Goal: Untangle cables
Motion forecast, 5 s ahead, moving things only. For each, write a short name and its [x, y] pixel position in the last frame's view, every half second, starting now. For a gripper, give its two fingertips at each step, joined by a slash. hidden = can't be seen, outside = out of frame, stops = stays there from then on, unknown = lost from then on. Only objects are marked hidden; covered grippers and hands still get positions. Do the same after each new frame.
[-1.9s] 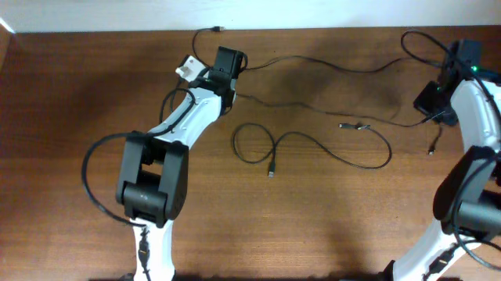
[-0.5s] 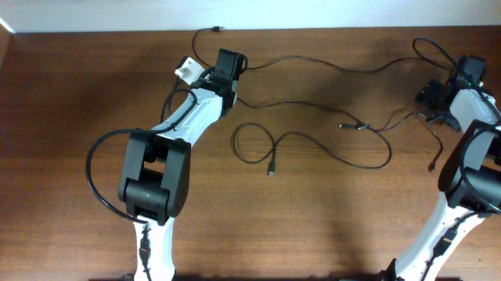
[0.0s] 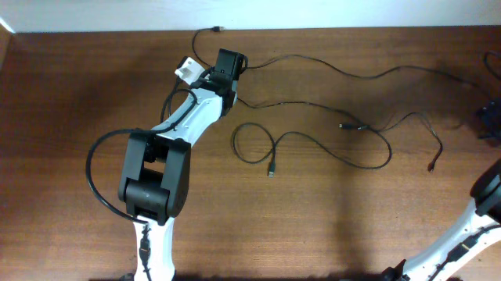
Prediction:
thin black cable: [337, 110] [337, 110] [337, 110] [337, 110] [341, 109] [347, 106] [348, 105] stops
robot's left gripper: [203, 85]/[203, 85] [203, 85]/[203, 85] [203, 86]/[203, 86] [201, 87]/[202, 85] [202, 86]/[202, 86] [201, 96]/[206, 89] [193, 105]/[201, 96] [213, 95]/[216, 89] [190, 117]/[207, 90] [177, 108]/[205, 87] [189, 108]/[225, 103]
robot's right gripper: [491, 112]/outside [473, 101]/[499, 125] [405, 120]/[435, 132] [399, 137]/[428, 150] [412, 128]/[442, 141] [448, 123]/[473, 139] [454, 118]/[478, 133] [456, 111]/[487, 127] [458, 104]/[496, 119] [396, 111]/[435, 118] [371, 132]/[408, 135]

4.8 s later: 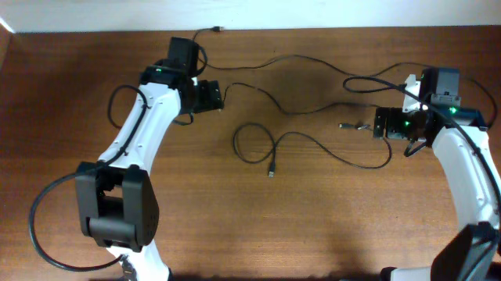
thicker black USB cable: [305, 142] [305, 142] [305, 142] [304, 142] [304, 146] [310, 150] [323, 151] [326, 151] stops
robot's left gripper: [180, 108]/[215, 100] [189, 108]/[225, 104] stops
robot's right gripper: [376, 123]/[415, 126] [365, 145]/[397, 148] [370, 145]/[391, 146] [378, 144]/[385, 144] [383, 164]/[383, 164] [386, 180]/[386, 180] [418, 184]/[418, 185] [422, 185]/[422, 185] [459, 190]/[460, 192] [396, 143]/[403, 145] [401, 142]/[407, 145]

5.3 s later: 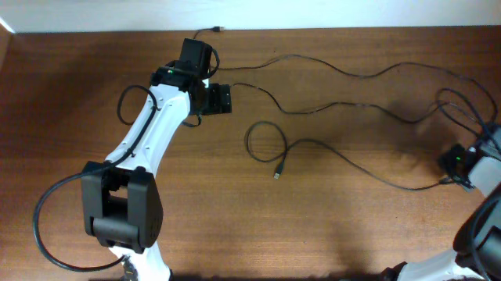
thicker black USB cable: [332, 153] [338, 154] [340, 155] [340, 155] [340, 155] [334, 157] [324, 161] [318, 163] [315, 161] [310, 157] [306, 155]
robot's left gripper: [189, 108]/[225, 104] [189, 108]/[225, 104] [190, 106]/[226, 102] [233, 114]/[265, 130] [233, 125]/[263, 140] [220, 139]/[253, 140] [207, 152]/[239, 140] [204, 196]/[208, 169] [212, 180]/[212, 151] [188, 146]/[214, 127] [158, 180]/[171, 155]
robot's right gripper: [451, 166]/[455, 170] [474, 187]/[474, 187] stops

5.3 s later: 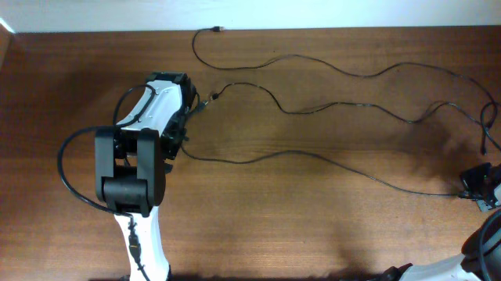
robot's left gripper: [155, 180]/[166, 155] [145, 135]/[170, 113] [154, 100]/[187, 85] [154, 100]/[188, 85] [154, 100]/[188, 85] [154, 100]/[188, 85] [160, 70]/[192, 49] [129, 47]/[166, 22] [85, 153]/[115, 130] [94, 186]/[122, 161] [97, 191]/[132, 168]
robot's right gripper: [472, 187]/[472, 187] [454, 176]/[465, 191] [419, 116]/[458, 130] [387, 123]/[426, 131] stops

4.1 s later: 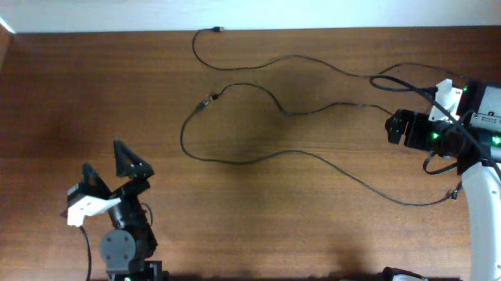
robot's left gripper: [87, 164]/[116, 141] [94, 190]/[122, 165] [100, 188]/[139, 168] [110, 182]/[150, 167] [134, 171]/[177, 171] [139, 171]/[179, 170] stops
robot's right gripper: [387, 123]/[426, 131] [387, 123]/[426, 131] [387, 123]/[426, 131] [387, 123]/[426, 131] [387, 123]/[426, 131] [387, 123]/[426, 131] [387, 123]/[426, 131] [387, 123]/[426, 131] [376, 128]/[417, 124] [356, 169]/[396, 162] [355, 173]/[397, 165]

